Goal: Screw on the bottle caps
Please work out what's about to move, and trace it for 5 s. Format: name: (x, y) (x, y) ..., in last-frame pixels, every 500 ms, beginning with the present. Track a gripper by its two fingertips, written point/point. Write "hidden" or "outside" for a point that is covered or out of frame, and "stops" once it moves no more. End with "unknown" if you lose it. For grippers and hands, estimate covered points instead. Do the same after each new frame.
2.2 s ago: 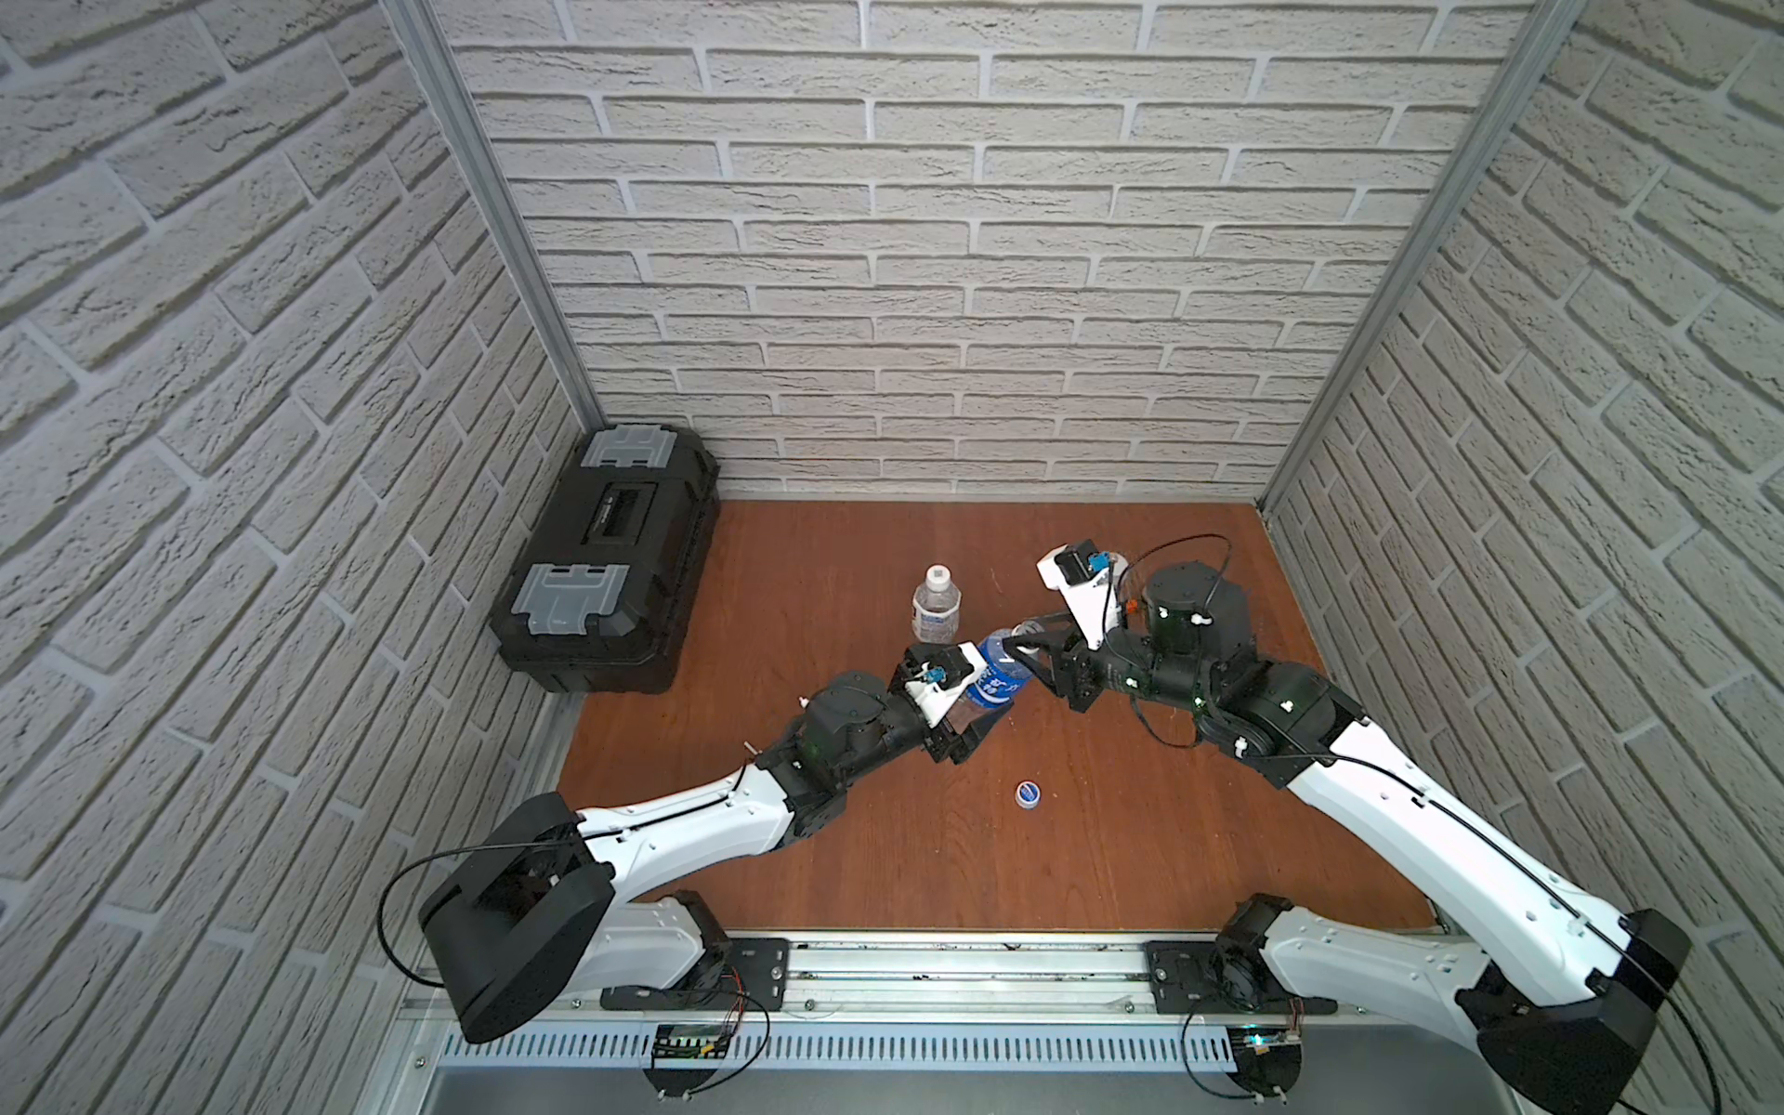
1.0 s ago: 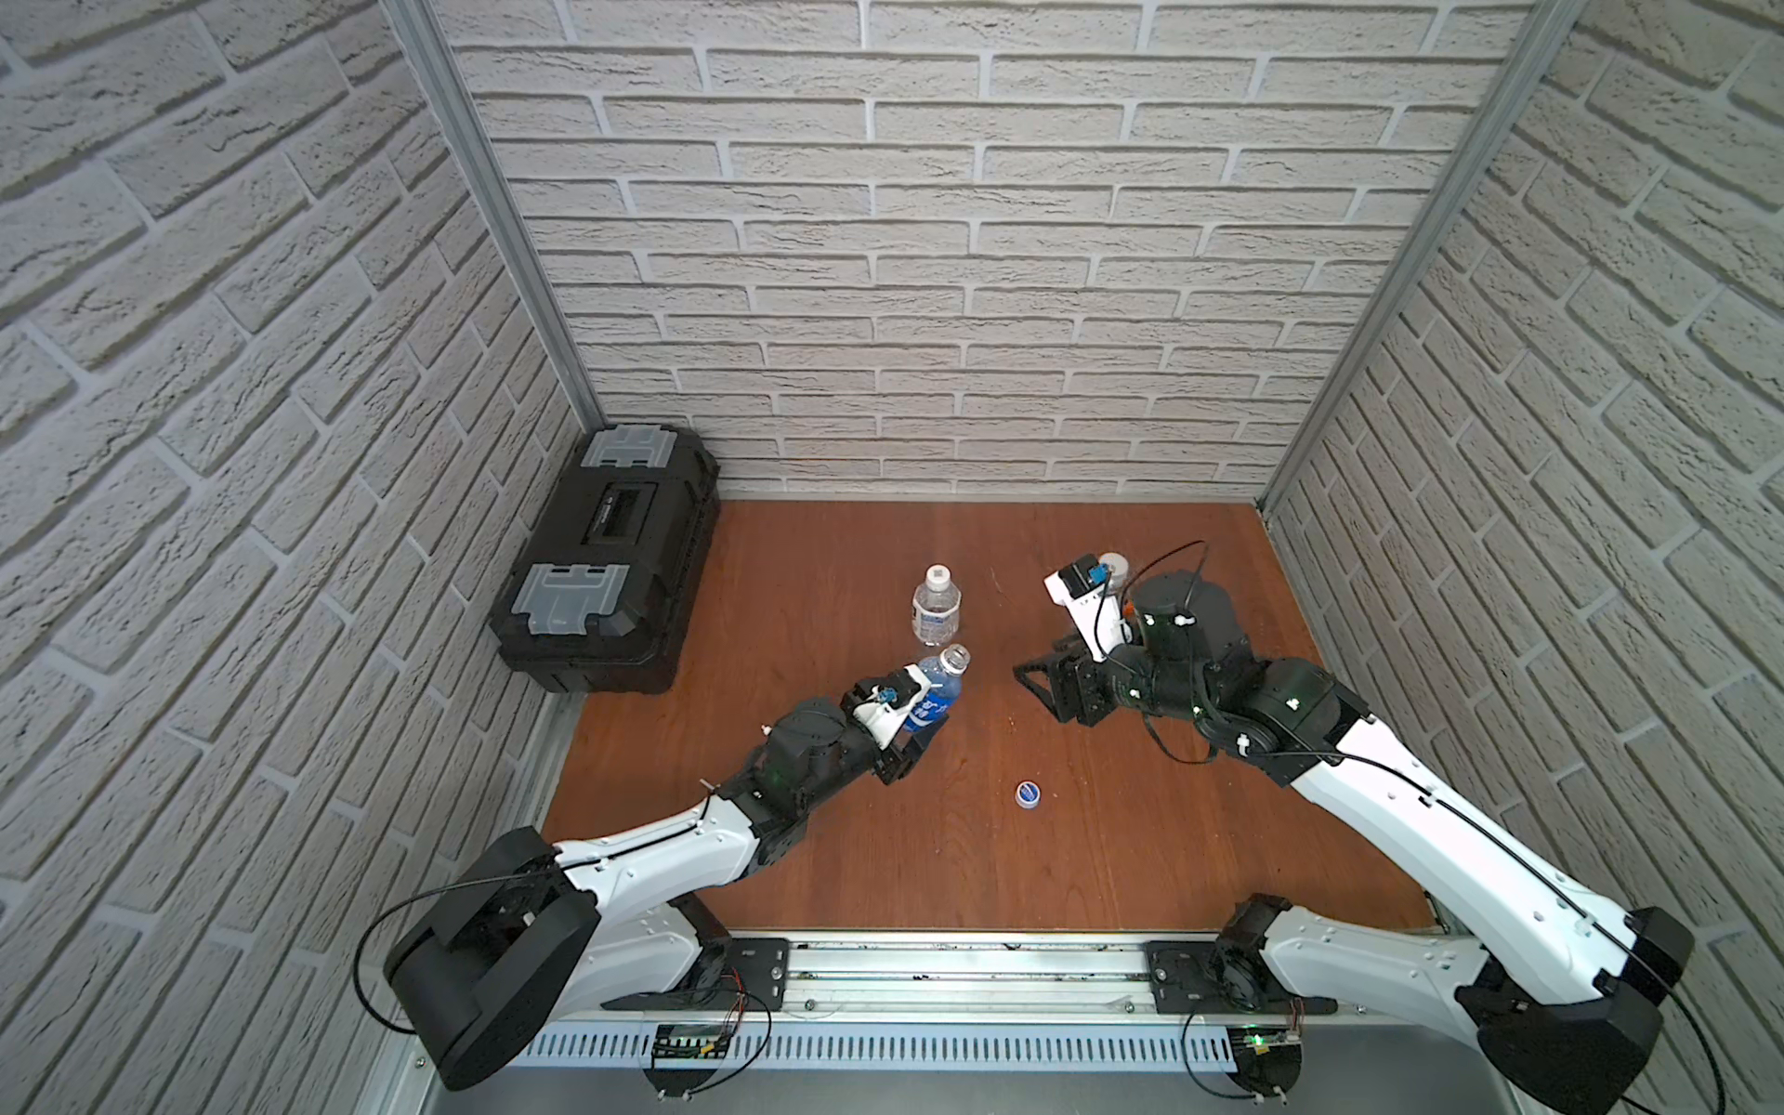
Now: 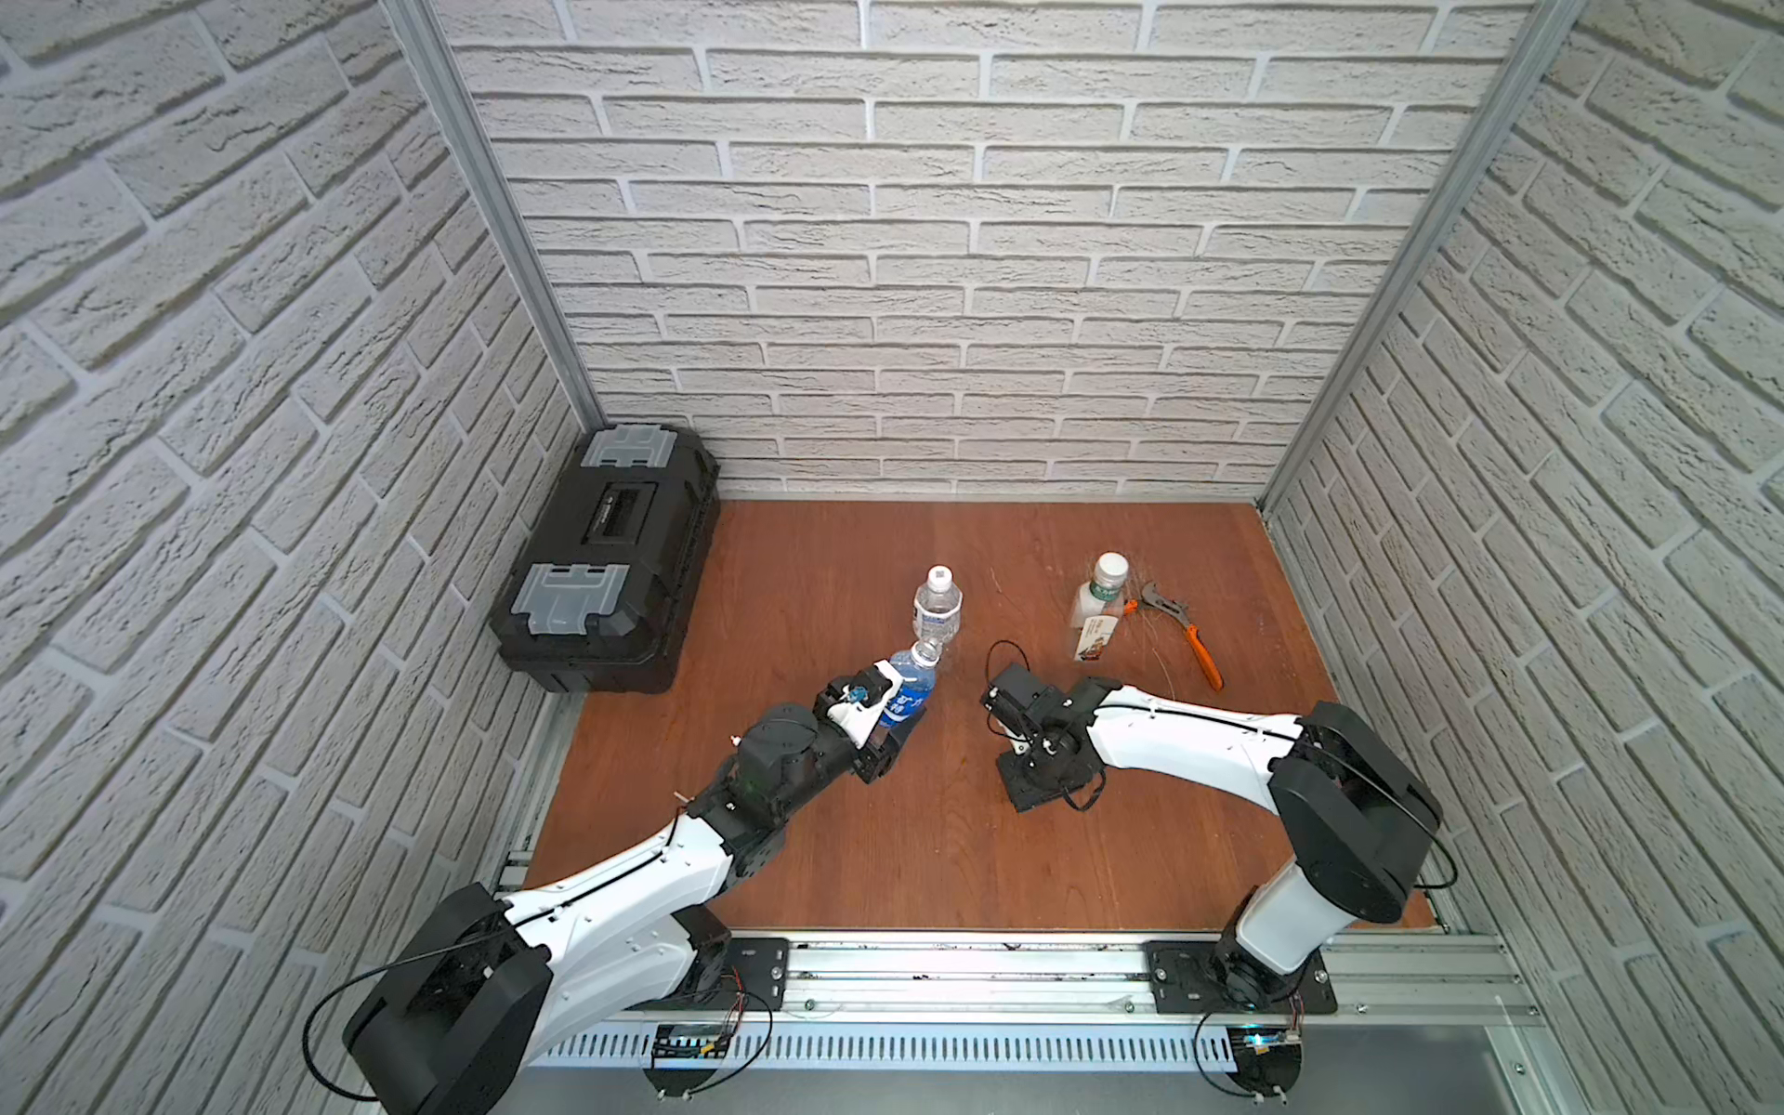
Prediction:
clear bottle with blue label: (906, 691) (908, 695) (917, 704) (929, 708) (942, 713) (950, 722) (955, 731) (956, 736) (956, 733) (959, 728) (956, 716)
blue and white bottle cap: hidden hidden (1029, 683) (1002, 669) (986, 669) (988, 677) (994, 687) (998, 689) (995, 686) (995, 680) (990, 669)
robot's left gripper: (886, 675)/(921, 709) (888, 678)/(922, 712) (903, 686)/(934, 723) (922, 683)/(949, 724) (945, 685)/(969, 731) (956, 695)/(977, 742) (962, 708)/(981, 755) (960, 714)/(979, 760) (958, 717)/(978, 761) (962, 704)/(982, 750) (962, 687)/(985, 732)
robot's right gripper: (1011, 798)/(1041, 787) (1016, 799)/(1036, 791) (1015, 731)/(1033, 721) (986, 652)/(998, 640) (982, 672)/(992, 659) (989, 679)/(1000, 666) (991, 692)/(1002, 678) (993, 697)/(1002, 682) (987, 693)/(997, 679) (978, 698)/(989, 682) (972, 693)/(991, 662)

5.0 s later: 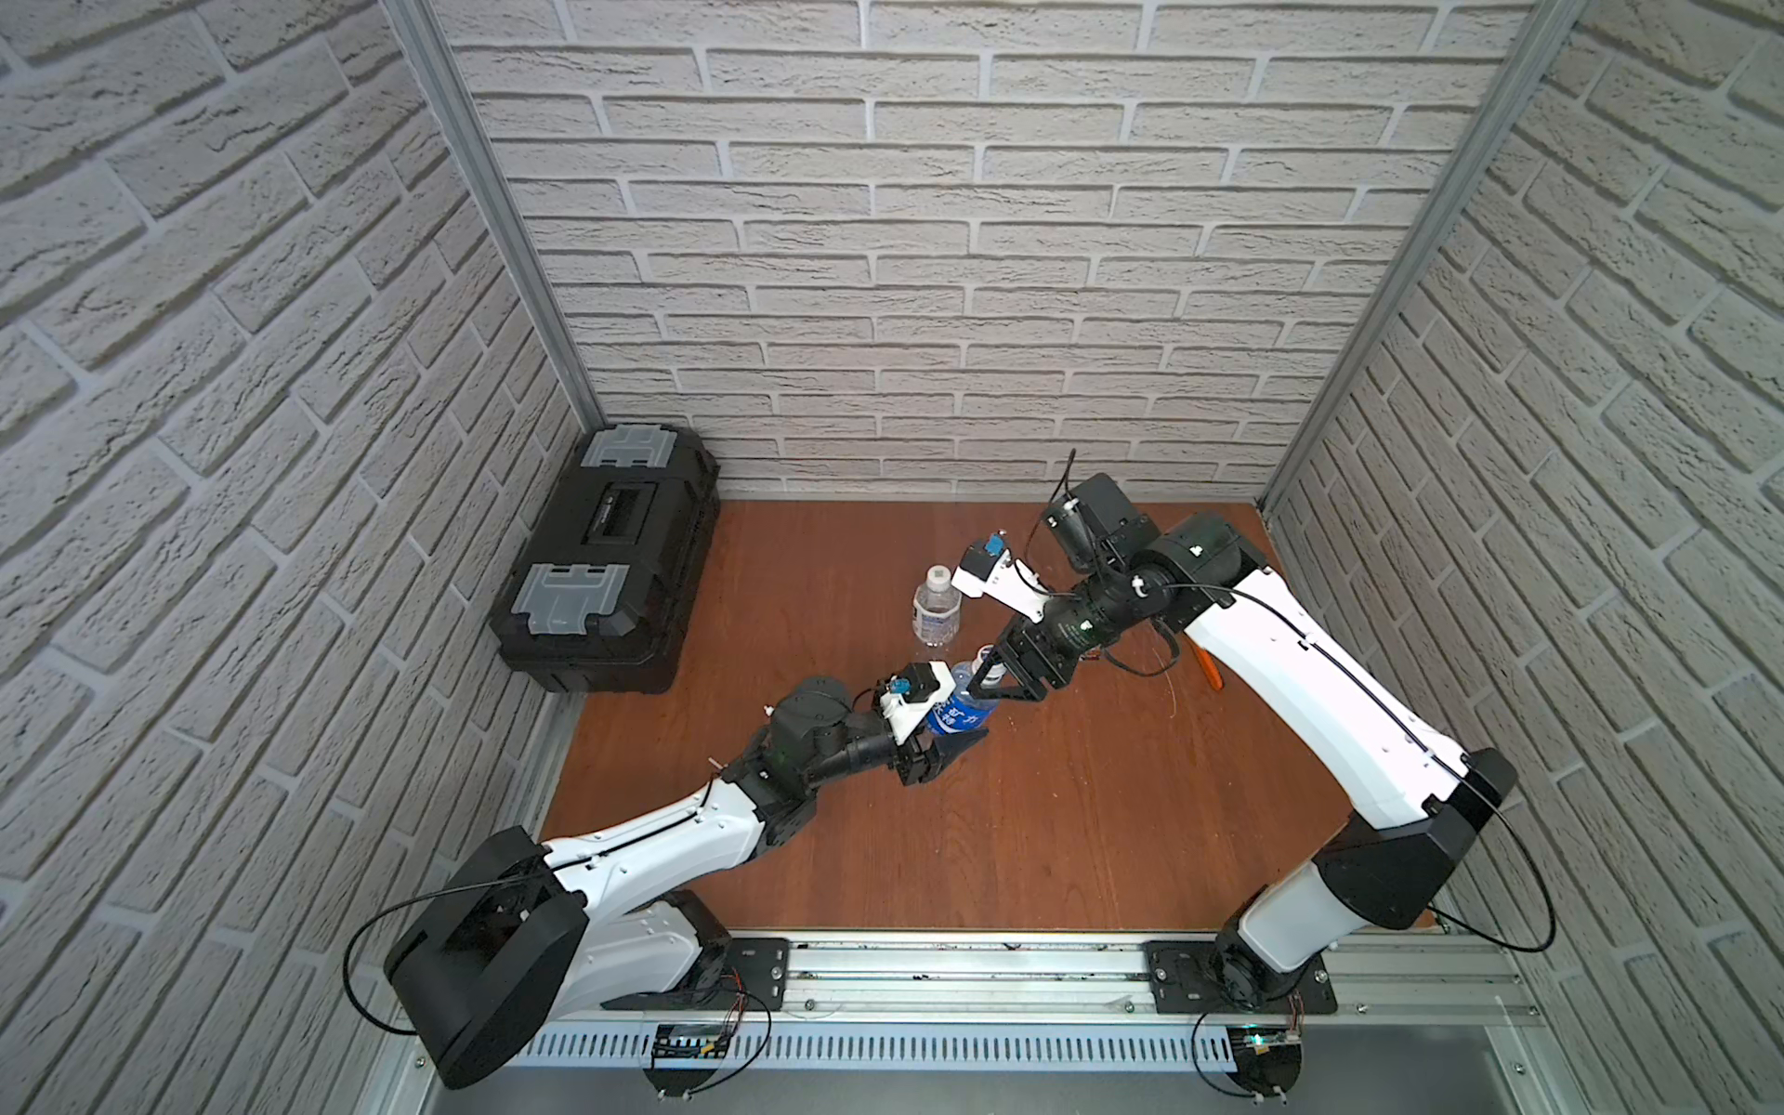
blue and white bottle cap: (990, 669) (984, 652) stops
robot's right gripper: (972, 693)/(991, 662) (996, 645)/(1023, 615) (980, 634)/(1005, 615) (979, 643)/(1003, 625) (993, 650)/(1019, 625) (966, 644)/(996, 615) (963, 652)/(990, 629) (962, 653)/(985, 634) (962, 650)/(978, 637) stops

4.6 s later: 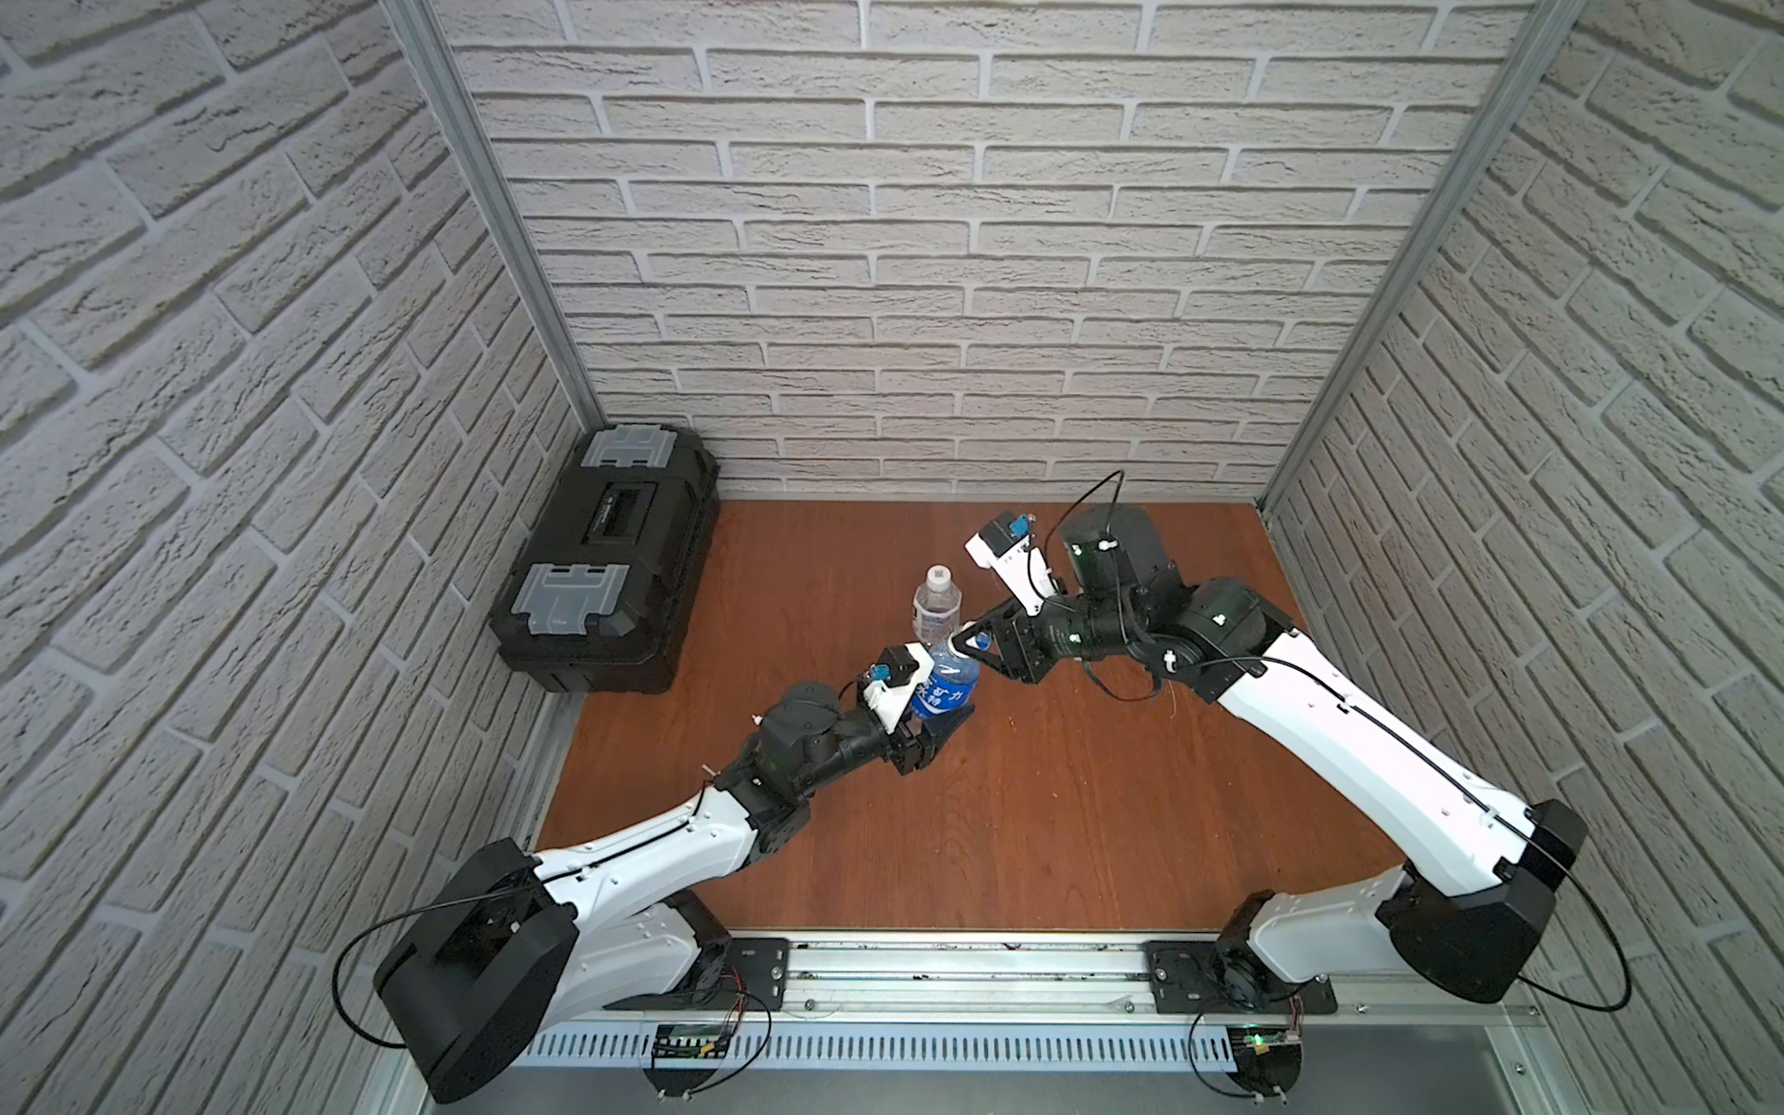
robot's right gripper: (956, 643)/(973, 628) (954, 645)/(970, 632) (955, 662)/(971, 649) (946, 655)/(979, 628) (1018, 650)/(1043, 605) (986, 680)/(989, 640) (982, 675)/(981, 643) (977, 668)/(977, 649) (973, 658)/(978, 641) (957, 658)/(973, 639) (966, 657)/(999, 614)

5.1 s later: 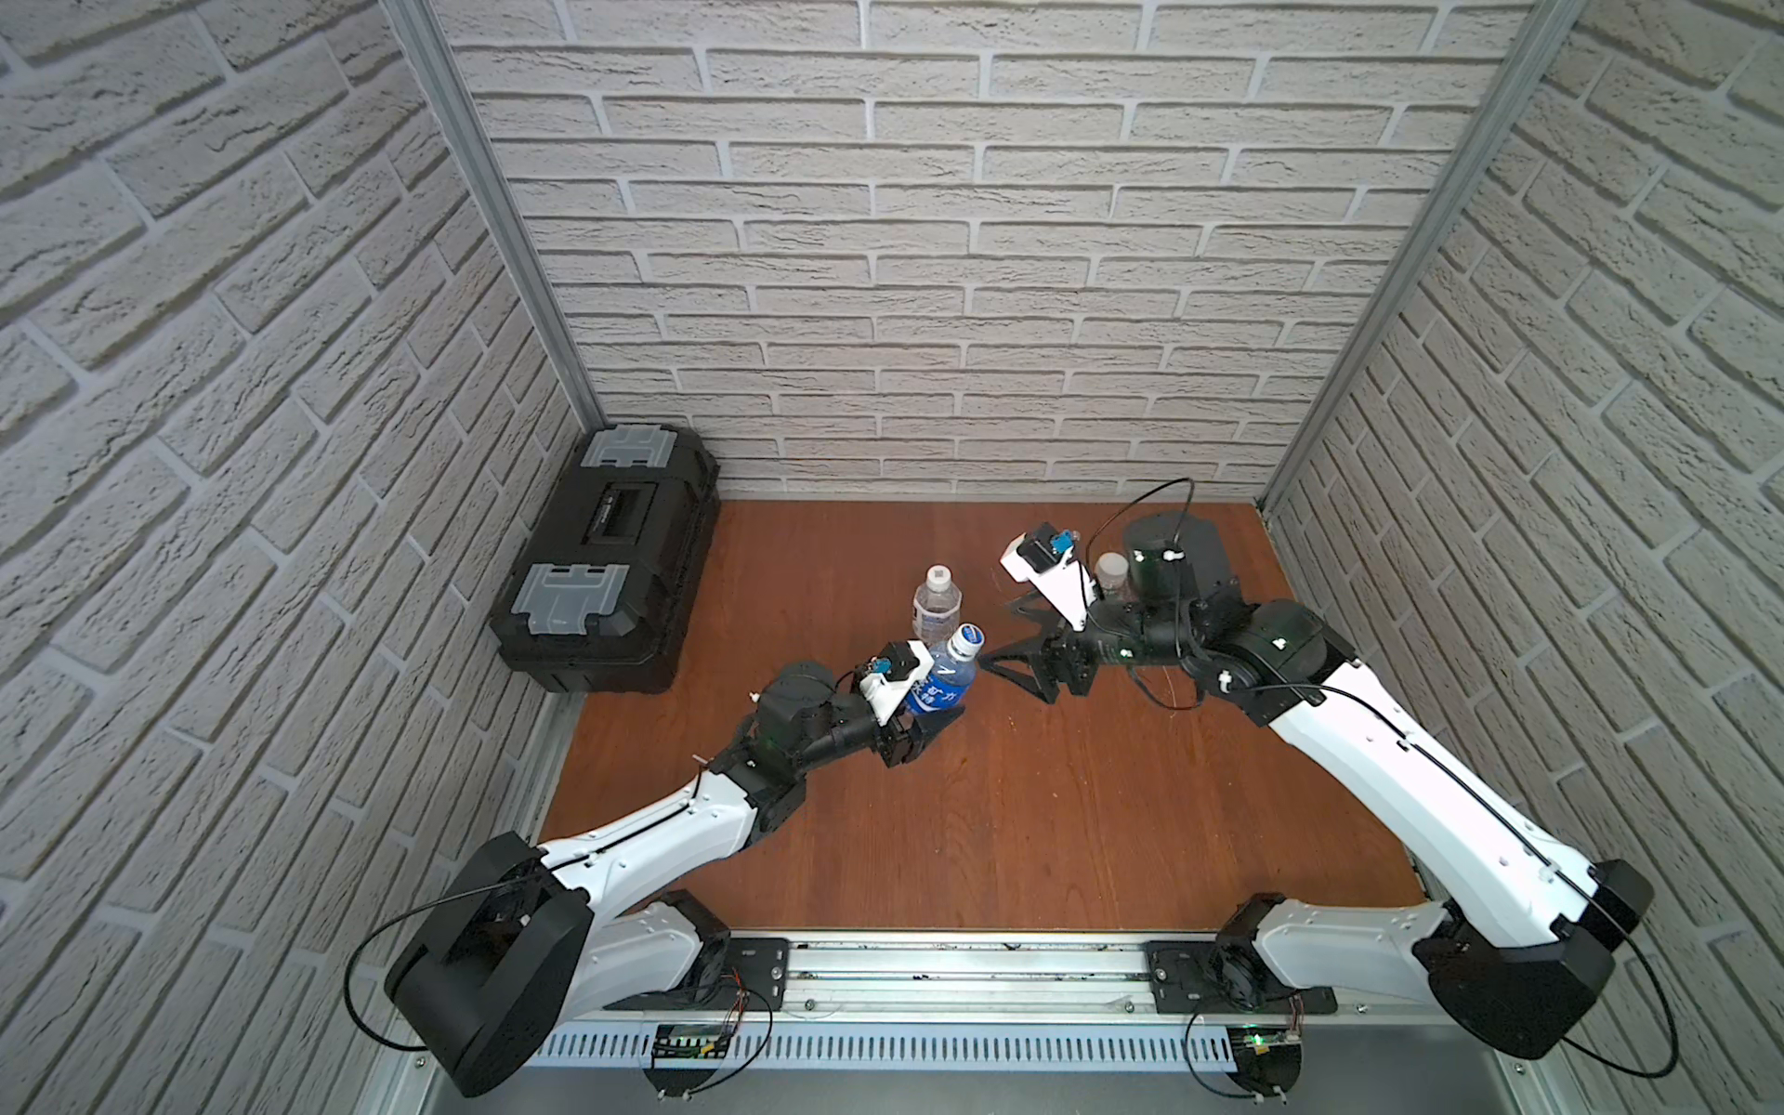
robot's left gripper: (936, 669)/(961, 708) (958, 693)/(970, 736) (958, 703)/(968, 746) (957, 700)/(968, 744) (943, 700)/(963, 742) (920, 689)/(951, 726) (921, 672)/(954, 708) (927, 674)/(957, 711) (938, 676)/(963, 716) (928, 675)/(959, 712) (944, 683)/(970, 722)
robot's right gripper: (982, 659)/(1009, 610) (983, 681)/(980, 628) (986, 680)/(980, 643) (984, 672)/(981, 647) (974, 675)/(976, 658) (954, 660)/(971, 650) (955, 638)/(972, 632) (940, 637)/(952, 628) (943, 642)/(953, 629) (946, 637)/(963, 628) (968, 610)/(1022, 576)

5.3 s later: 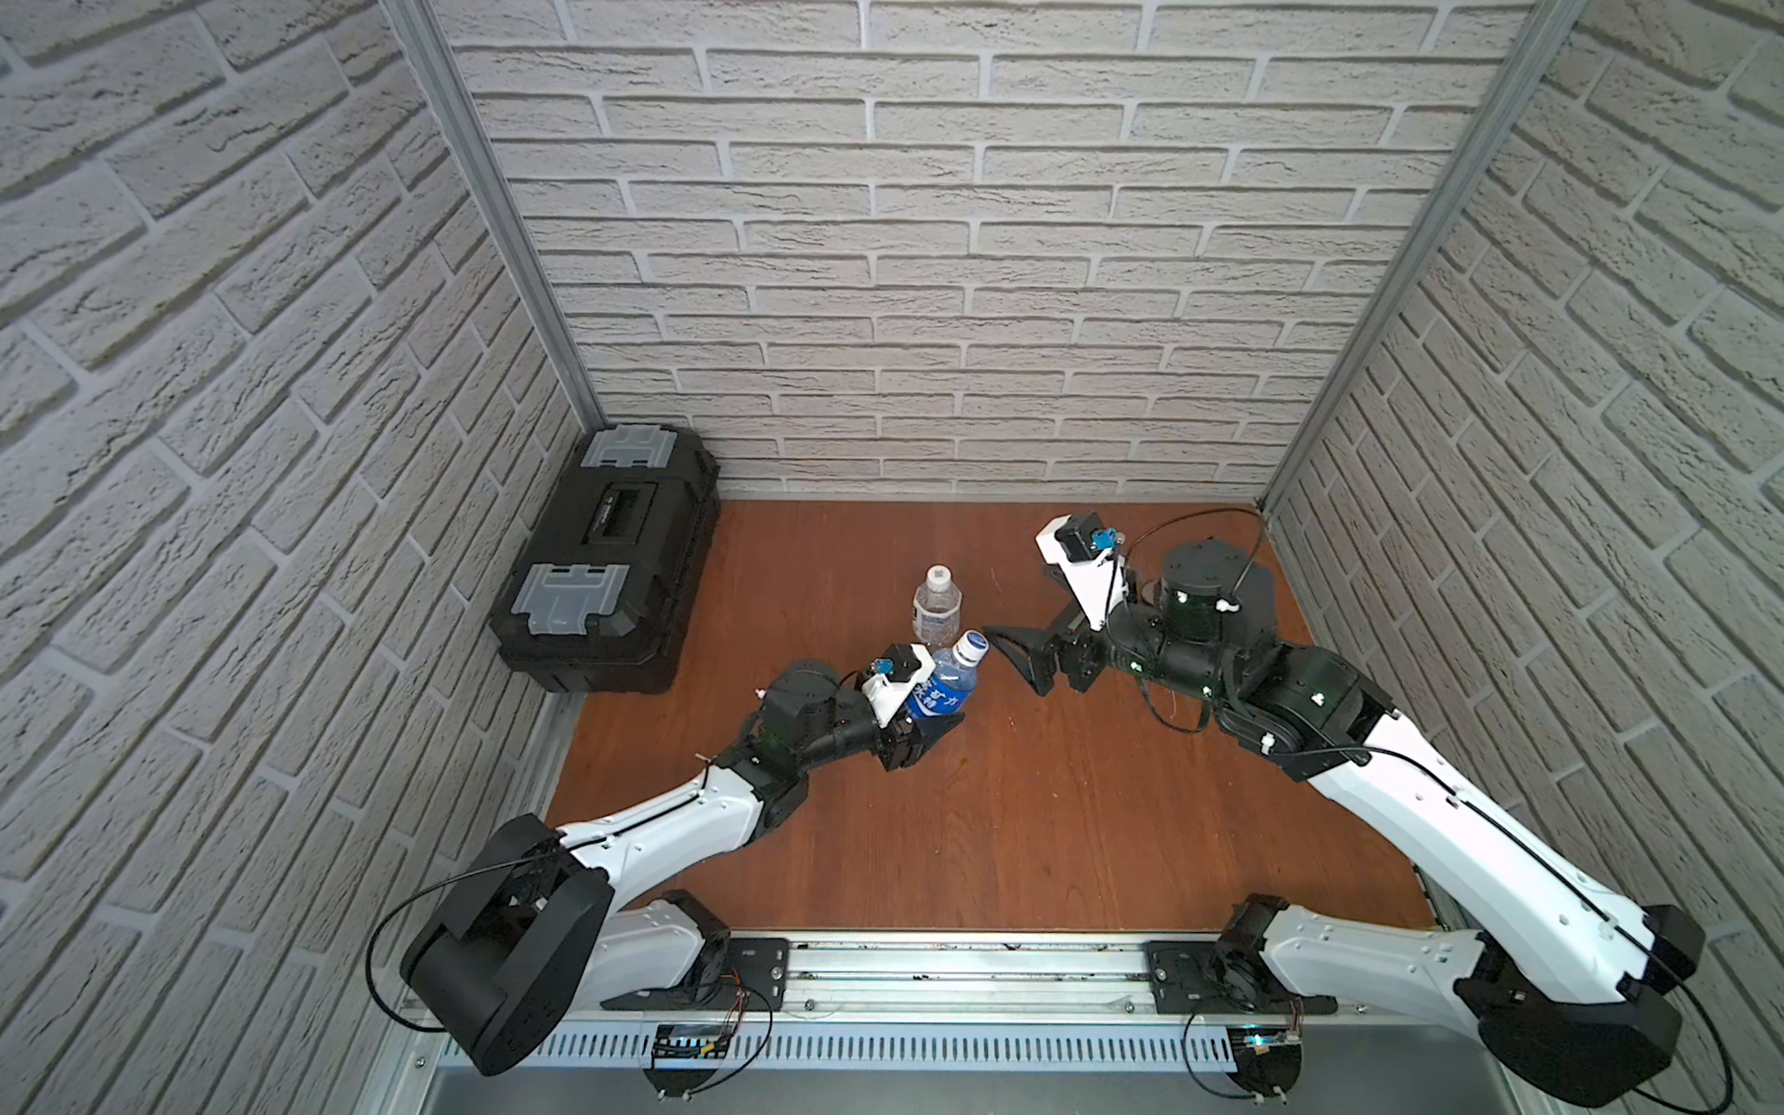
blue and white bottle cap: (973, 644) (964, 622) (974, 633) (989, 653) (997, 662) (993, 662) (987, 661) (983, 663) (1005, 672) (990, 669) (974, 669)
robot's right gripper: (987, 627)/(1042, 570) (997, 666)/(1020, 588) (1007, 685)/(1006, 620) (999, 672)/(993, 619) (999, 683)/(990, 636) (996, 678)/(989, 646) (985, 671)/(983, 650) (971, 658)/(984, 653) (982, 653)/(1008, 671) (1043, 594)/(1093, 582) (1004, 680)/(1008, 630)

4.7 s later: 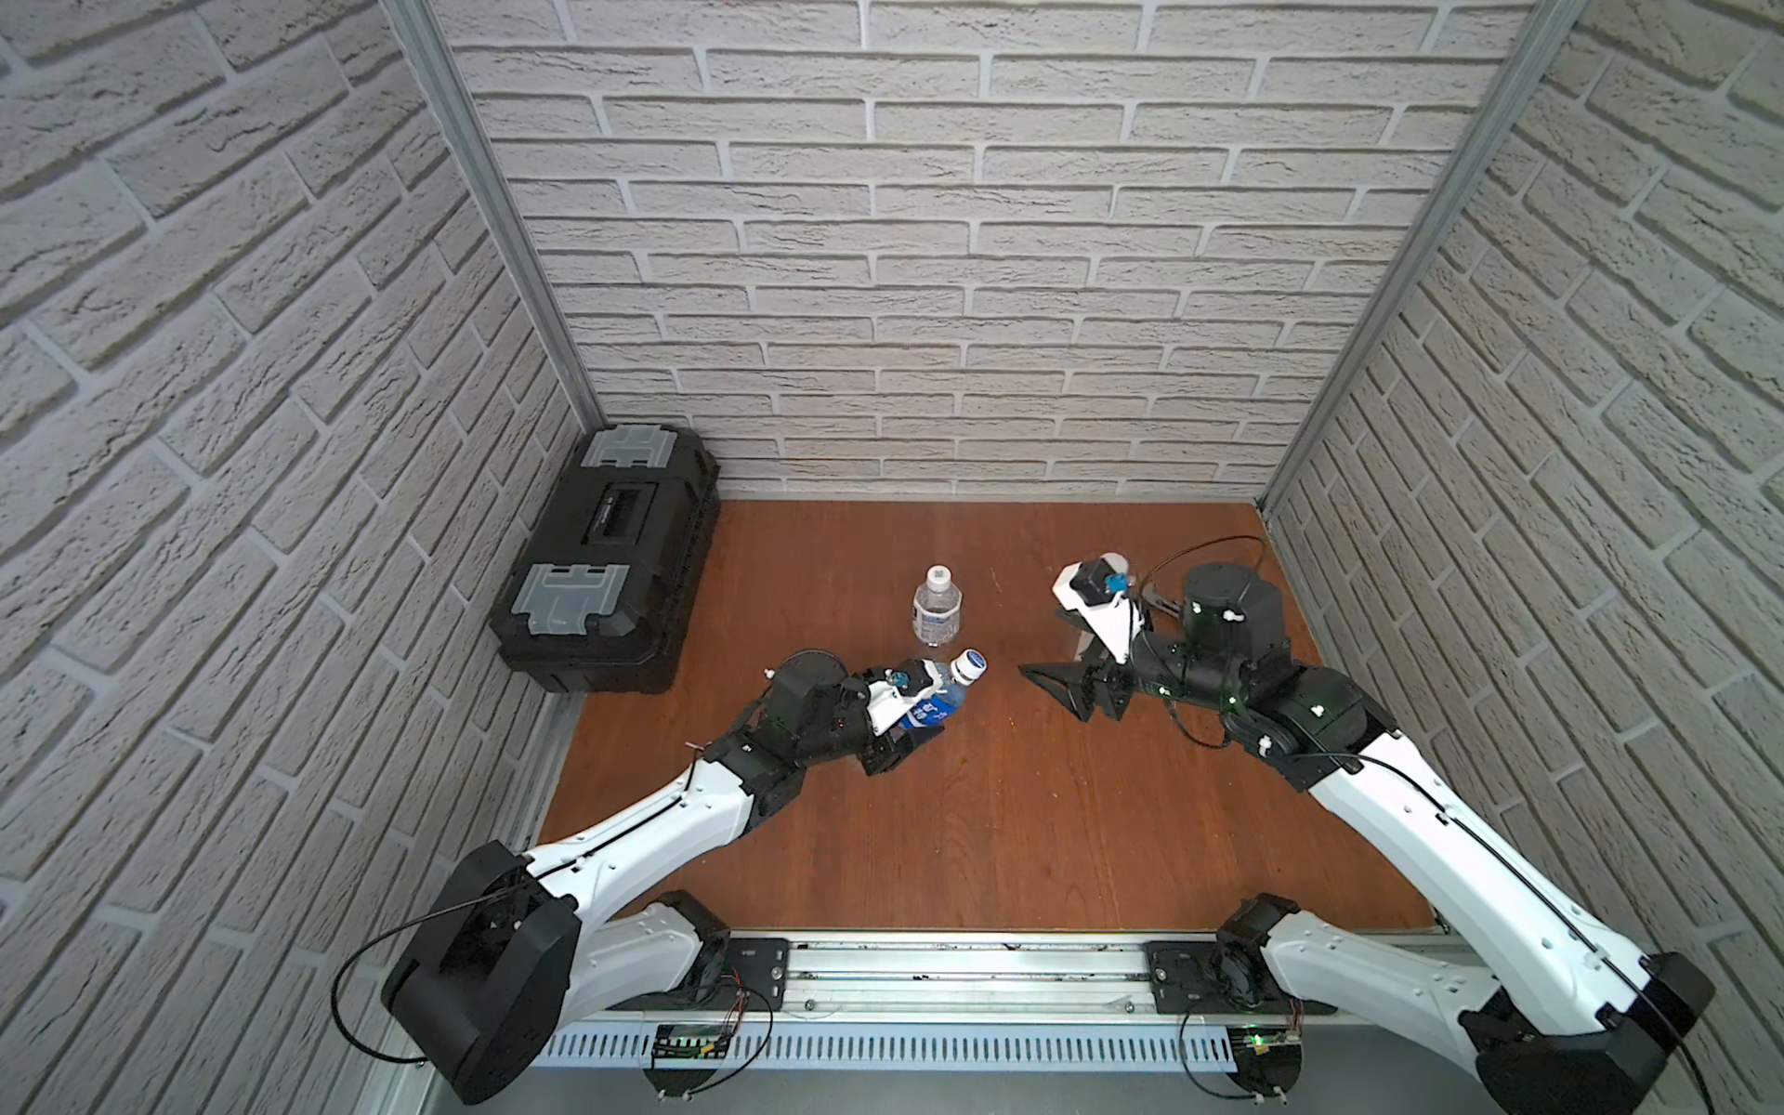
robot's left gripper: (921, 687)/(941, 729) (937, 698)/(952, 741) (940, 697)/(955, 741) (941, 695)/(956, 739) (941, 689)/(958, 730) (947, 683)/(966, 723) (920, 672)/(951, 705) (911, 669)/(943, 702) (908, 679)/(935, 715) (944, 694)/(958, 732) (956, 698)/(967, 739)
robot's right gripper: (1022, 665)/(1054, 612) (993, 688)/(992, 643) (981, 682)/(978, 648) (973, 681)/(970, 657) (969, 672)/(967, 651) (965, 661)/(963, 639) (930, 648)/(942, 632) (936, 641)/(962, 640) (952, 630)/(1011, 600) (1006, 702)/(1006, 639) (984, 681)/(974, 635)

